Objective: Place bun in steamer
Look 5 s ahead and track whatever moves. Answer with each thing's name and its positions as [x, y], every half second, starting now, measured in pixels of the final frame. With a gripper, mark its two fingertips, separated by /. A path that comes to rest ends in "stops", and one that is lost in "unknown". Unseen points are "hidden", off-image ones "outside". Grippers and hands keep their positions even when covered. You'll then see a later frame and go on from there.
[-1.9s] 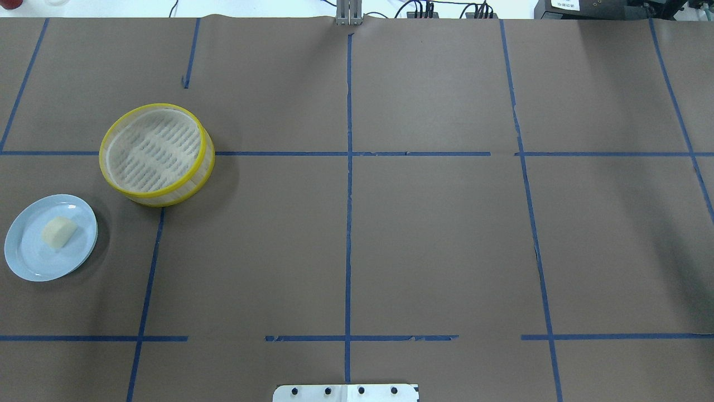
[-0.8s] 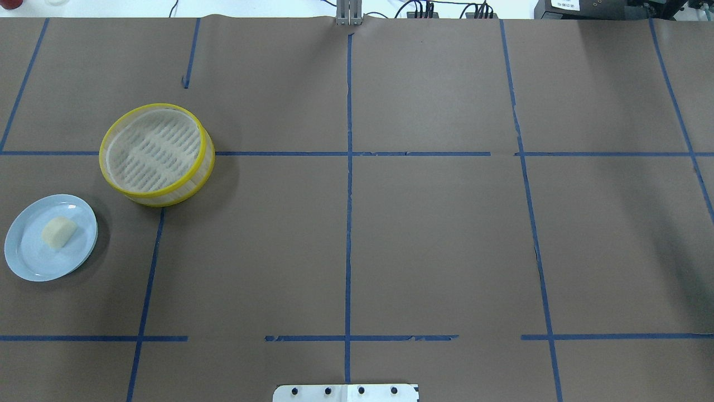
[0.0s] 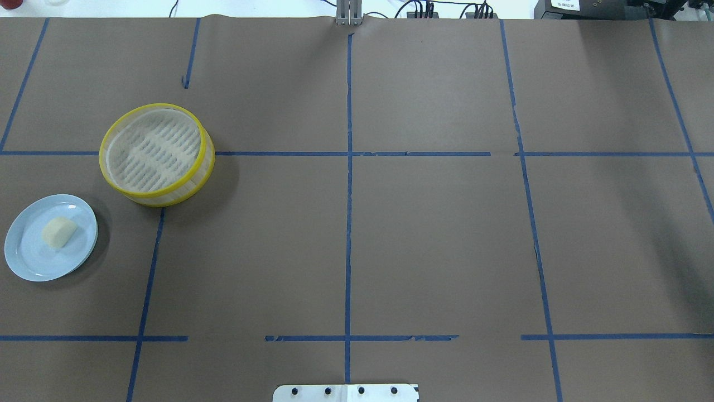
robot's left gripper: outside outside/[7, 191] [2, 212]/[44, 216] [24, 220]/[65, 224] [33, 223]/[73, 227] [40, 232]/[79, 236] [44, 235]/[77, 239] [51, 237]/[71, 239] [56, 237]/[68, 238] [54, 236]/[64, 237] [42, 237]/[53, 238]

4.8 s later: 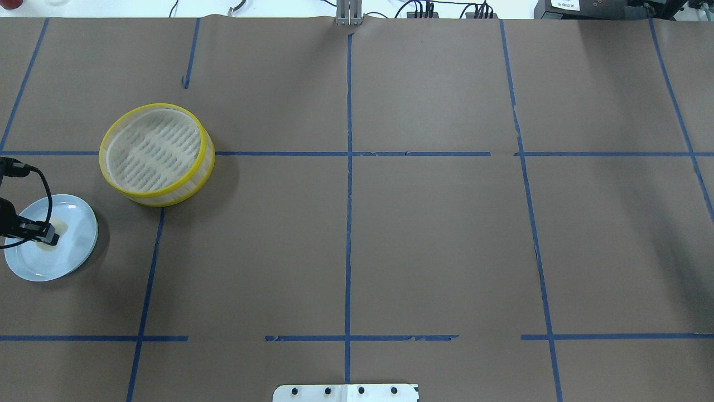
white bun: [50, 234] [37, 218] [81, 182] [132, 144] [151, 153] [157, 159] stops
robot's left gripper: [45, 239]/[56, 240] [27, 219]/[39, 220] [61, 163]/[74, 163] [130, 148]/[142, 148] [160, 164]/[170, 164] [155, 166]/[165, 166] [150, 166]/[165, 166] [133, 160]/[175, 160] [101, 118]/[146, 118] outside/[19, 77] outside

